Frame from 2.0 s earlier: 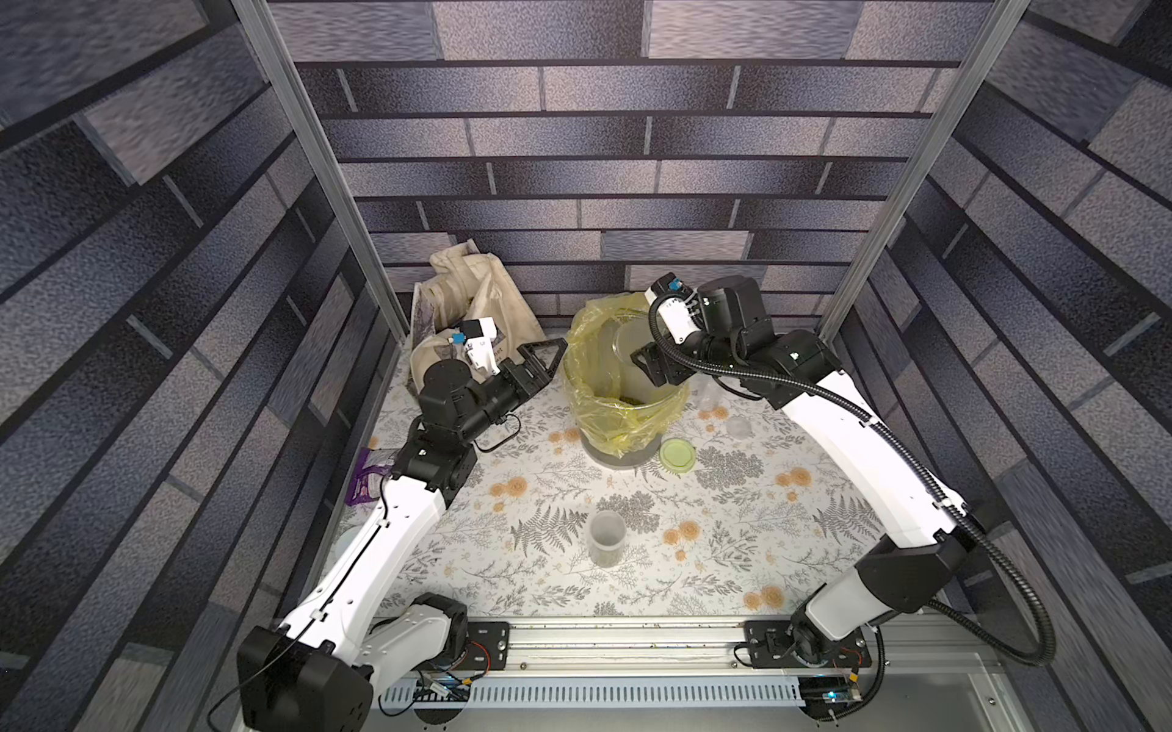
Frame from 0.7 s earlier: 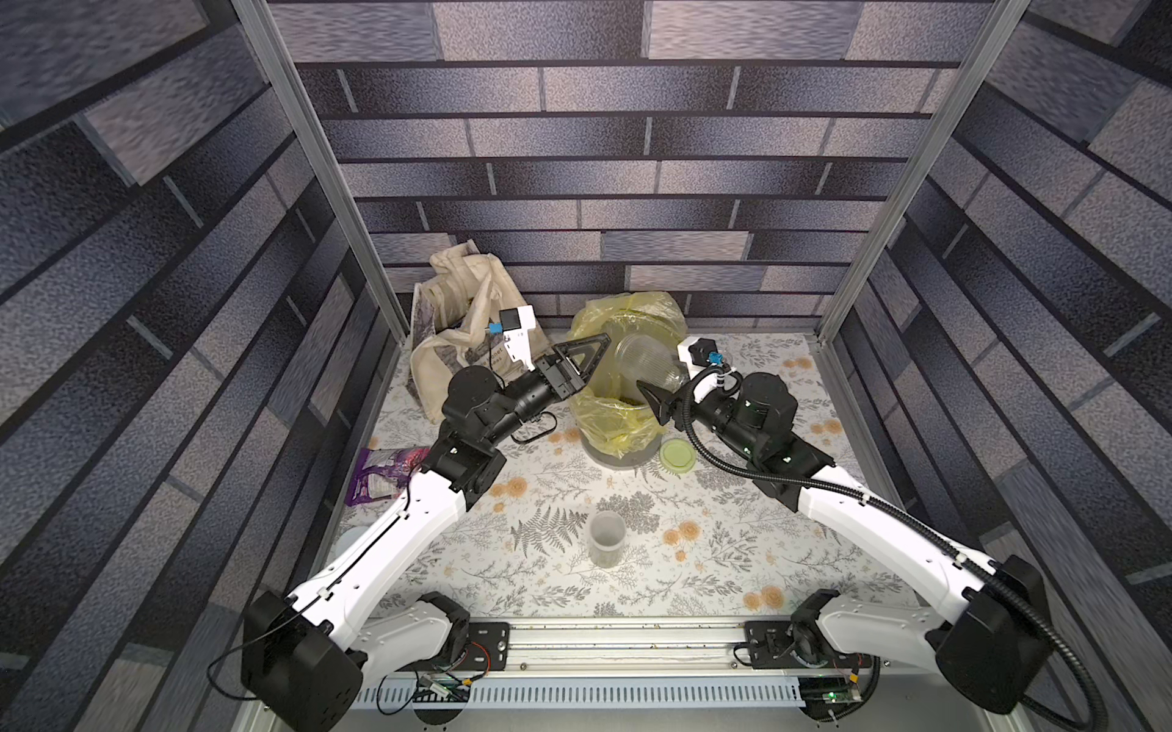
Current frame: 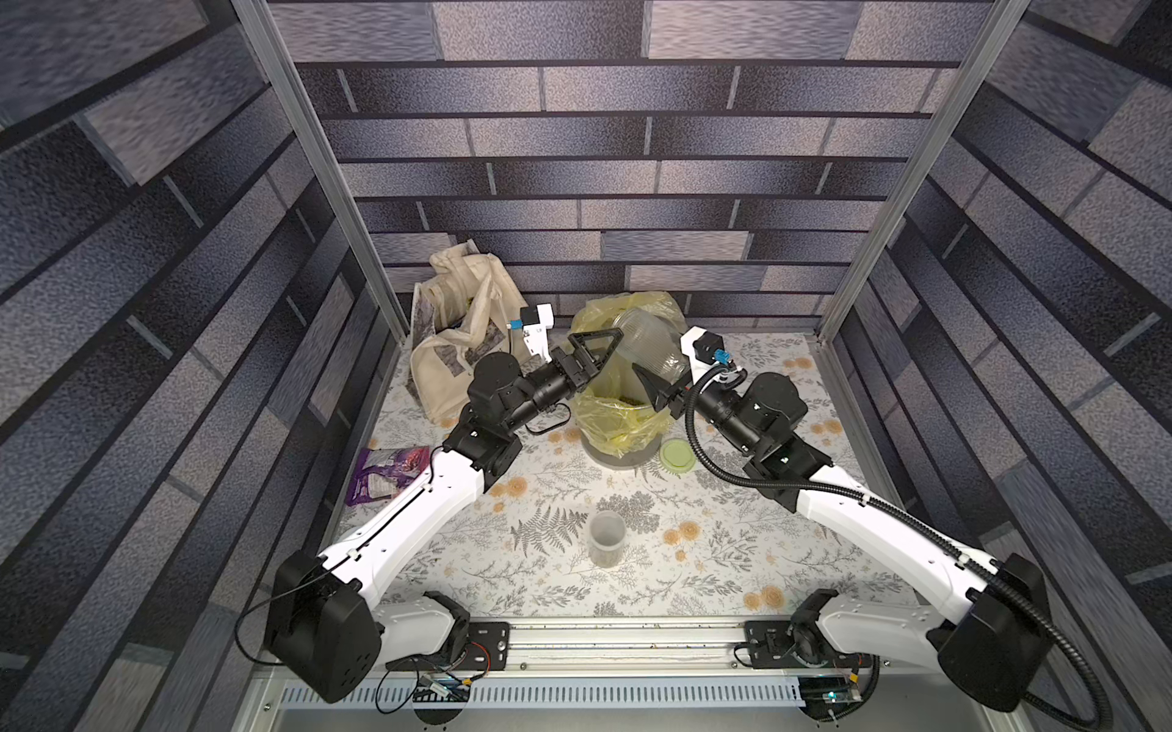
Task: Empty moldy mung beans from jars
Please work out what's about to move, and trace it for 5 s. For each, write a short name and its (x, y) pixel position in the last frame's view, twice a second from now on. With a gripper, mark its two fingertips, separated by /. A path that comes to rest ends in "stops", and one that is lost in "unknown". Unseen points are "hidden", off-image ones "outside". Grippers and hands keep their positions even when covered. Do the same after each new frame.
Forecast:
wide clear jar: (650, 342) (650, 344) (645, 347) (640, 347) (639, 345) (637, 348) (618, 348) (571, 344) (552, 368) (533, 391) (521, 410)
robot's left gripper: (607, 352)/(622, 334) (624, 345)/(636, 323) (626, 340)/(640, 319) (631, 329)/(637, 307) (633, 329)/(638, 307) (626, 334)/(636, 316) (602, 332)/(617, 315) (550, 315)/(580, 313) (507, 352)/(548, 356) (496, 387)/(537, 392) (503, 394)/(541, 397)
robot's right gripper: (633, 365)/(667, 336) (631, 361)/(665, 330) (622, 363)/(655, 332) (615, 359)/(648, 329) (616, 358)/(650, 329) (609, 365)/(648, 328) (615, 369)/(654, 330) (635, 371)/(677, 336) (645, 385)/(685, 350) (655, 410)/(692, 374) (657, 441)/(690, 404)

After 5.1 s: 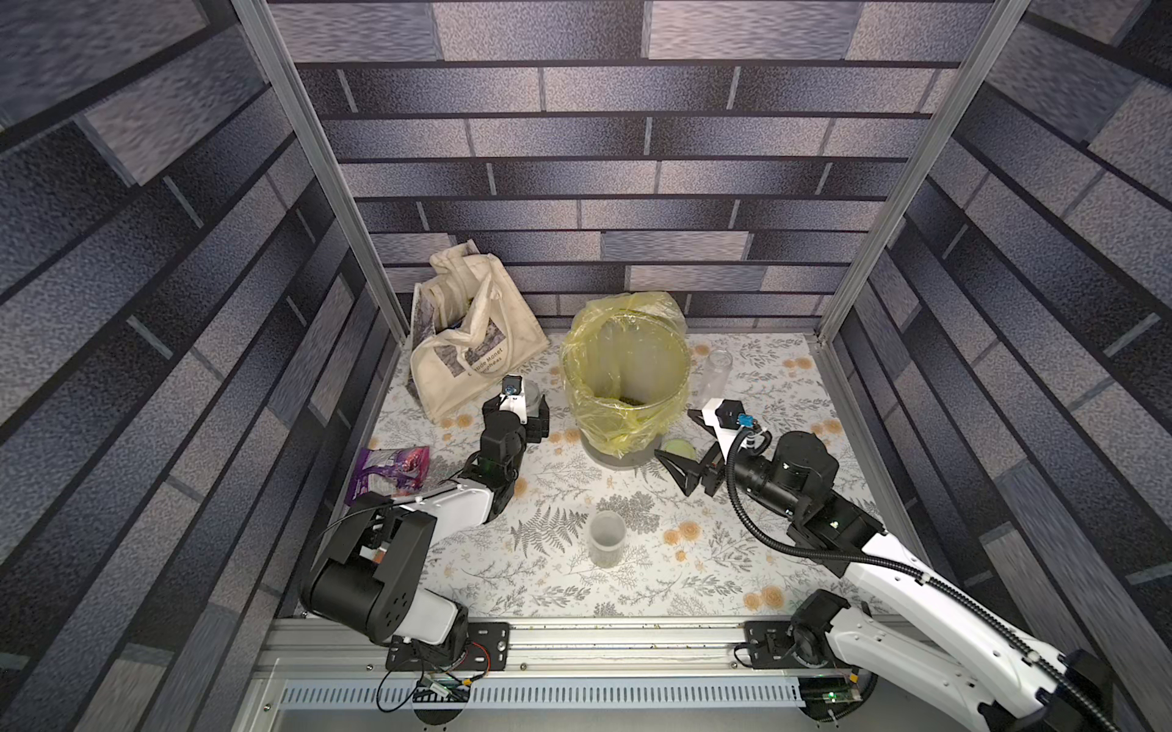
robot's left gripper: (504, 394)/(541, 397) (504, 404)/(540, 406) (494, 405)/(538, 404) (480, 403)/(525, 395) (489, 416)/(535, 413) stops
robot's right gripper: (655, 451)/(687, 414) (649, 471)/(677, 435) (648, 474)/(676, 439) (649, 477)/(676, 445) (640, 504)/(655, 470) (620, 533)/(633, 494) (602, 545)/(618, 502) (597, 547)/(616, 505) (594, 552)/(613, 513) (591, 541)/(606, 513) (592, 535)/(607, 508)

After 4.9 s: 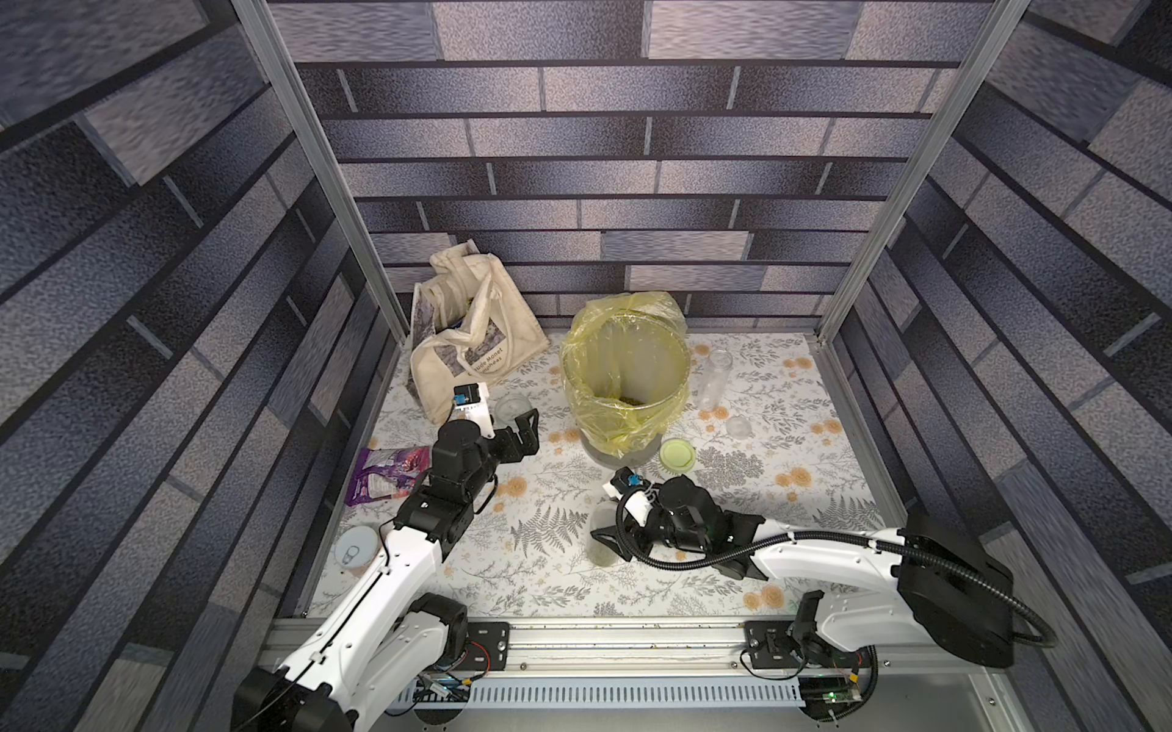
tall clear jar of mung beans: (606, 540) (605, 526) (620, 457) (636, 386) (641, 355) (635, 358) (635, 357) (632, 360) stops
translucent white jar lid: (606, 527) (605, 513) (623, 443) (642, 369) (646, 337) (641, 338) (641, 337) (637, 340) (637, 346) (637, 347) (634, 337)
robot's left gripper: (494, 419)/(537, 413) (507, 413)/(547, 411) (509, 403)/(548, 407) (523, 389)/(562, 404) (579, 381)/(614, 406) (626, 362)/(656, 395) (636, 363)/(656, 388) (632, 367)/(649, 391) (636, 374)/(650, 399) (637, 380)/(646, 408) (627, 368)/(645, 391)
robot's right gripper: (591, 535)/(606, 509) (590, 524)/(606, 498) (590, 467)/(609, 441) (617, 378)/(641, 353) (623, 345)/(648, 328) (618, 348)/(642, 333) (619, 344)/(643, 331) (616, 344)/(639, 332) (620, 350)/(641, 336) (620, 359)/(638, 341) (624, 354)/(657, 327)

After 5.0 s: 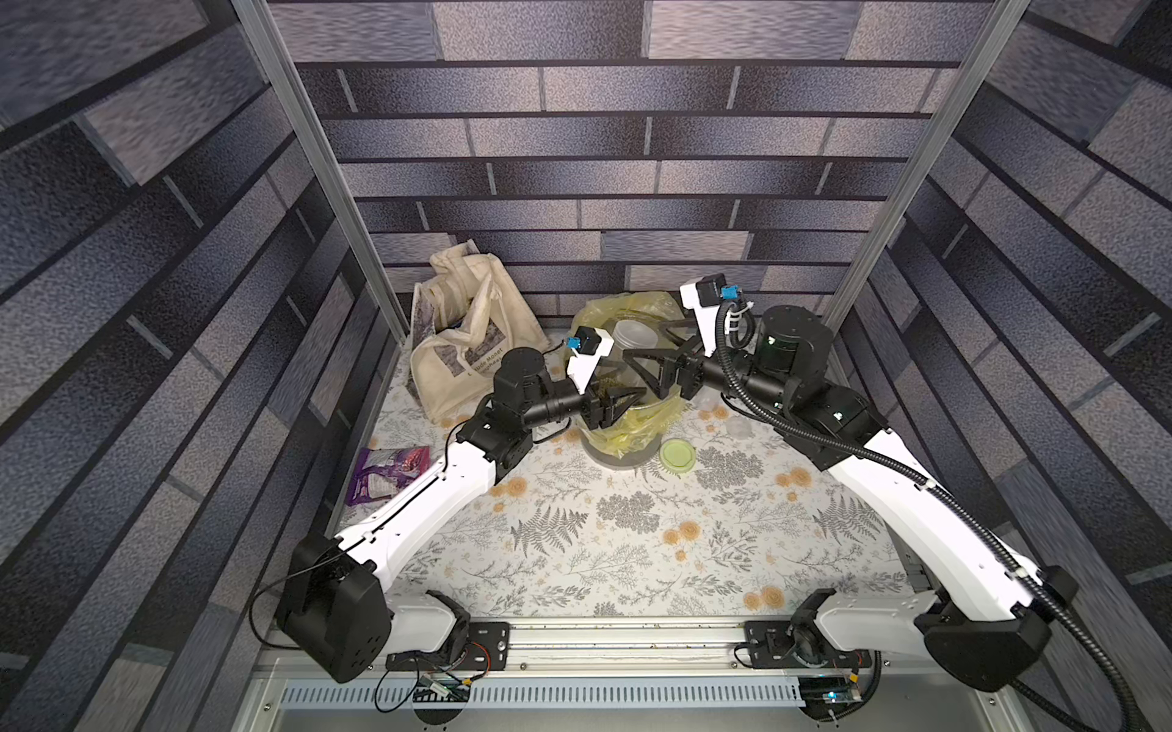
robot's left gripper: (627, 368)/(645, 391) (624, 366)/(644, 388) (626, 365)/(645, 388) (626, 365)/(645, 389) (620, 369)/(635, 392) (617, 379)/(626, 405) (617, 381)/(626, 407) (616, 377)/(631, 403) (604, 363)/(626, 387) stops
robot's right gripper: (625, 353)/(658, 327) (621, 349)/(649, 331) (619, 345)/(644, 330) (620, 344)/(641, 331) (617, 345)/(634, 330) (618, 354)/(629, 338) (619, 356)/(628, 339) (623, 345)/(640, 326) (632, 337)/(652, 321) (618, 347)/(639, 330) (608, 348)/(627, 334)

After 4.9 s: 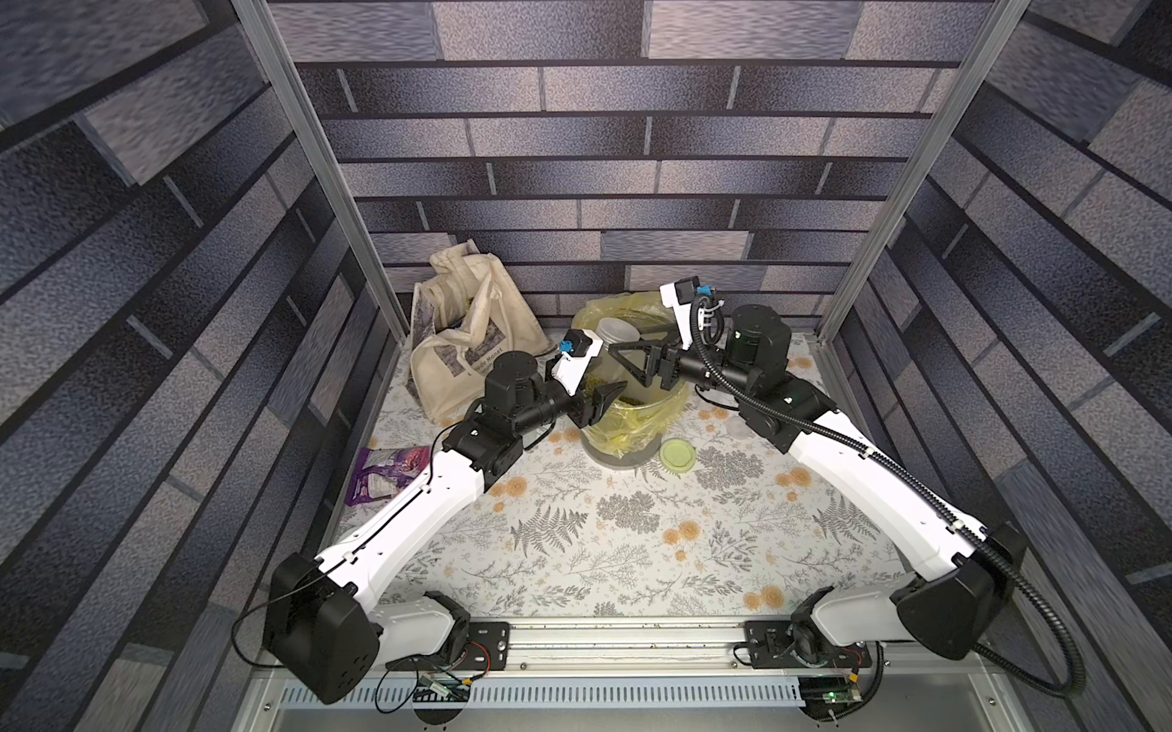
translucent white jar lid: (617, 335) (616, 335) (615, 335) (614, 336) (617, 337) (630, 327) (679, 356) (720, 434) (725, 459) (725, 467) (725, 468)
robot's left gripper: (602, 362)/(625, 384) (603, 363)/(626, 385) (601, 362)/(623, 384) (602, 366)/(615, 392) (604, 379)/(613, 405) (603, 384)/(612, 409) (595, 364)/(611, 390) (595, 358)/(615, 382) (602, 362)/(623, 387) stops
robot's right gripper: (608, 350)/(628, 335) (606, 343)/(624, 331) (606, 343)/(622, 331) (612, 345)/(620, 331) (616, 347)/(622, 331) (624, 334)/(632, 318) (667, 360)/(685, 346) (710, 422)/(738, 419) (723, 436)/(752, 440) (721, 448)/(752, 458) (711, 426)/(747, 434)

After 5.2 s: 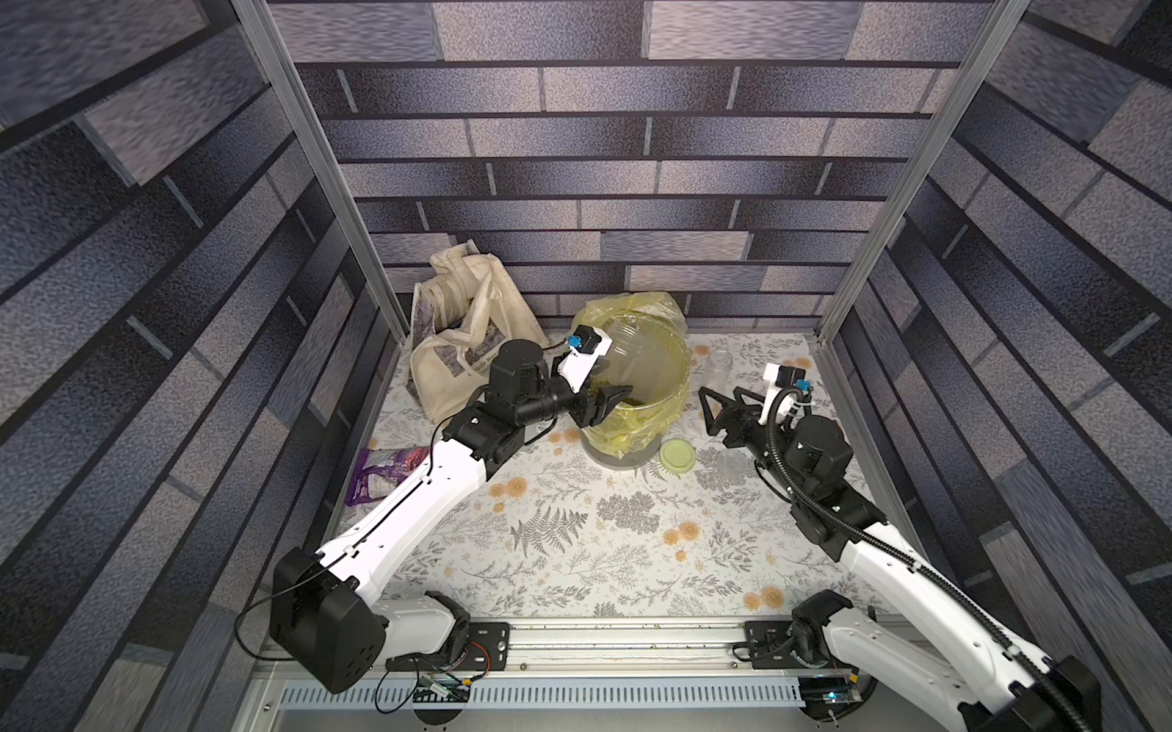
tall clear jar of mung beans: (621, 355) (648, 357) (663, 368) (667, 370) (666, 367) (662, 362) (658, 357) (655, 352) (650, 348) (646, 346) (641, 344)
robot's left gripper: (611, 365)/(631, 389) (640, 371)/(660, 396) (655, 380)/(675, 407) (654, 380)/(674, 406) (642, 373)/(675, 415) (620, 346)/(661, 384) (633, 339)/(672, 375) (645, 338)/(674, 368) (640, 329)/(671, 357) (638, 329)/(663, 353) (635, 329)/(658, 350)
robot's right gripper: (699, 390)/(731, 389) (658, 379)/(677, 367) (653, 370)/(670, 360) (650, 363)/(664, 358) (659, 347)/(672, 349) (665, 334)/(675, 338) (663, 330)/(671, 335) (660, 328)/(667, 334) (650, 329)/(656, 335) (648, 328)/(653, 335) (645, 319)/(651, 329)

